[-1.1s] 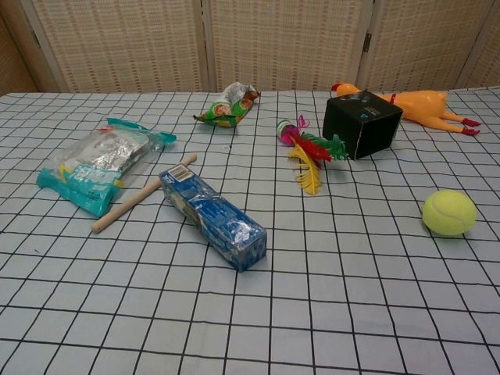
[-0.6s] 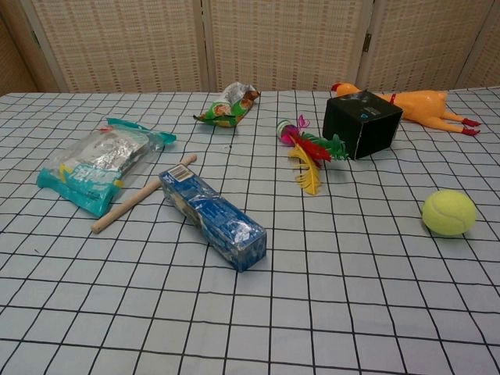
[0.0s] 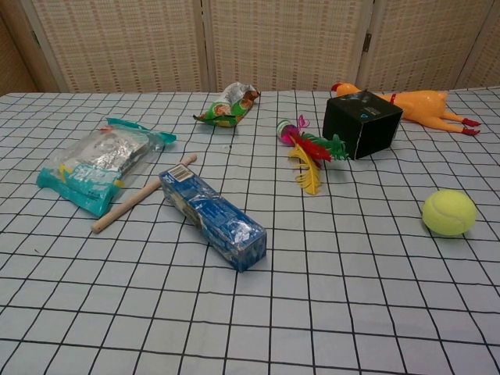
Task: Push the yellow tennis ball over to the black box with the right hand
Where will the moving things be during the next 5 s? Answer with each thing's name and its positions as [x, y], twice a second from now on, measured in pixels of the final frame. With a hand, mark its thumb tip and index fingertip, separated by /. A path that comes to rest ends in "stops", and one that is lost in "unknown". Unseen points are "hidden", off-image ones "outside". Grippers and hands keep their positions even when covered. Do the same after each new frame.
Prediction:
yellow tennis ball: [448, 213] [448, 213] [448, 213] [448, 213] [437, 197] [425, 182] [413, 173] [406, 167] [401, 162] [396, 155] [390, 149]
right robot hand: outside outside [498, 280]/[487, 271] [476, 267]/[460, 259] [456, 252]/[443, 245] [447, 233]/[434, 226] [437, 221]/[426, 215] [422, 212]/[413, 206] [416, 201]/[407, 195] [416, 190]/[407, 186] [416, 176]/[407, 172]

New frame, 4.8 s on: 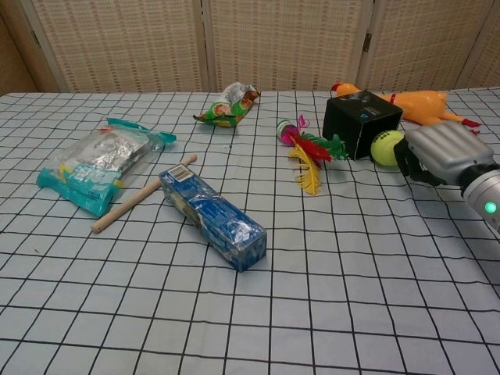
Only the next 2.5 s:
yellow tennis ball: [390, 148] [391, 149] [382, 141] [363, 127] stops
right robot hand: [413, 177]/[405, 173] [421, 173]/[412, 170] [400, 164]/[392, 164] [392, 187]/[371, 129] [394, 188]/[366, 118] [410, 173]/[417, 152]

